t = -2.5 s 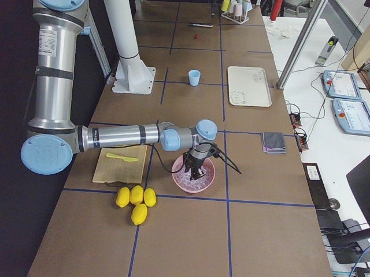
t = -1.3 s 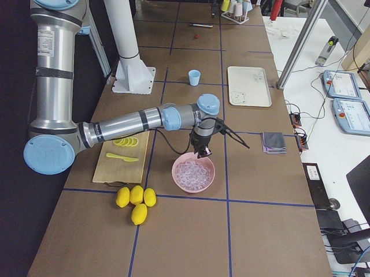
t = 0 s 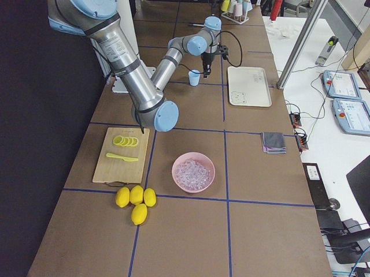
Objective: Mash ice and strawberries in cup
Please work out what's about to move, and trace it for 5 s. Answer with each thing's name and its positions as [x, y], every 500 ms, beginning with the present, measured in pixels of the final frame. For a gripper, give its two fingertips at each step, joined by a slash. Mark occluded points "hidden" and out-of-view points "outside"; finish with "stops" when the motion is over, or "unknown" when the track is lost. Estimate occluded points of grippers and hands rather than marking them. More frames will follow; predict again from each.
clear ice cube: [206, 77] [201, 72] [197, 71] [196, 72] [196, 73] hidden hidden hidden hidden hidden hidden
robot's left gripper: [212, 14]/[212, 19] [212, 14]/[212, 19] [212, 14]/[212, 19] [212, 14]/[212, 19] [212, 14]/[212, 19] [212, 17]/[211, 22] [208, 23]/[207, 28] [204, 30]/[204, 34] [200, 31]/[200, 36] [198, 32]/[198, 37] [197, 34]/[197, 38]
robot's right gripper: [204, 75]/[205, 77] [200, 68]/[200, 70] [196, 70]/[196, 72] [195, 70]/[195, 72] [195, 66]/[195, 73] [195, 62]/[196, 71] [202, 69]/[203, 79] [211, 80]/[213, 91] [213, 85]/[216, 97] stops

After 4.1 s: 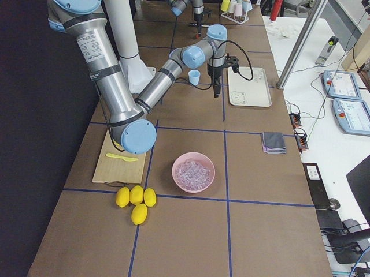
red strawberry: [197, 36] [197, 36] [197, 36] [197, 36] [197, 36] [198, 36] [199, 36] [199, 39] [197, 52] [195, 63] [193, 72]
robot's left gripper: [200, 32]/[199, 37] [198, 32]/[198, 37] [197, 34]/[197, 38] [197, 35]/[196, 39] [197, 35]/[196, 39] [196, 36]/[196, 38] [196, 33]/[195, 35] [201, 37]/[201, 38] [198, 51]/[198, 52] [194, 65]/[195, 67] [192, 70]/[193, 72]
robot's right gripper: [213, 85]/[216, 97] [213, 84]/[215, 96] [212, 84]/[215, 96] [211, 83]/[214, 95] [211, 83]/[214, 95] [211, 82]/[214, 94] [211, 83]/[214, 95] [215, 94]/[218, 107] [215, 116]/[220, 132] [213, 133]/[218, 150] [212, 135]/[217, 153]

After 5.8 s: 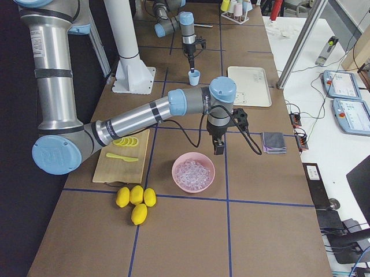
robot's left gripper: [192, 69]/[193, 73] [193, 65]/[194, 71] [196, 54]/[196, 60] [202, 40]/[200, 47] [205, 25]/[203, 31] [206, 16]/[203, 22] [205, 19]/[202, 24] [205, 19]/[204, 24] [207, 21]/[206, 26] stops
robot's right gripper: [212, 135]/[216, 153] [211, 137]/[215, 155] [203, 162]/[208, 181] [201, 175]/[205, 195] [202, 170]/[203, 192] stops

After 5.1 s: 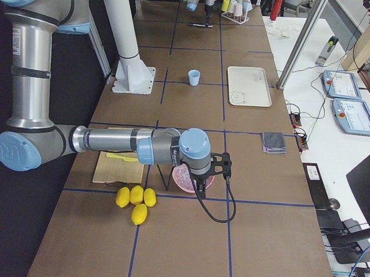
metal muddler with black tip: [201, 25] [201, 25] [201, 25] [201, 25] [202, 25] [205, 22] [208, 20] [213, 15] [219, 9] [223, 11] [224, 21]
robot's left gripper: [206, 22]/[206, 27] [206, 22]/[206, 27] [206, 23]/[205, 28] [205, 24]/[205, 28] [205, 25]/[205, 28] [205, 26]/[205, 28] [210, 23]/[210, 24] [219, 15]/[218, 16] [229, 5]/[227, 7] [233, 0]/[231, 2] [228, 12]/[226, 13]

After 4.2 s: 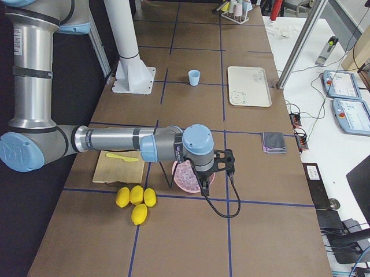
metal muddler with black tip: [222, 6] [223, 15] [225, 25] [219, 38] [212, 48] [206, 52] [200, 56] [199, 57] stops
robot's left gripper: [231, 0]/[230, 2] [231, 6]/[230, 7] [230, 19]/[228, 20] [232, 30]/[229, 31] [214, 45]/[211, 46] [208, 49]/[205, 49] [205, 51]/[202, 52] [202, 54]/[199, 54] stops

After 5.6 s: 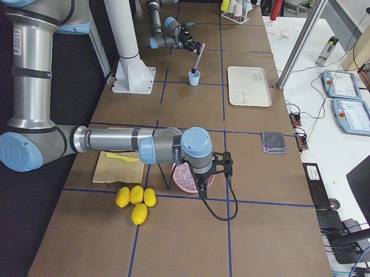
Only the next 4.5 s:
metal muddler with black tip: [198, 59] [199, 61] [199, 63] [199, 64] [199, 64] [201, 59] [203, 54] [212, 43] [220, 32] [220, 23]
robot's left gripper: [203, 54]/[200, 55] [203, 57]/[200, 57] [203, 58]/[200, 59] [203, 59]/[200, 60] [203, 60]/[200, 61] [204, 59]/[201, 60] [208, 51]/[205, 52] [215, 36]/[212, 37] [227, 29]/[225, 29] [229, 20]/[228, 21]

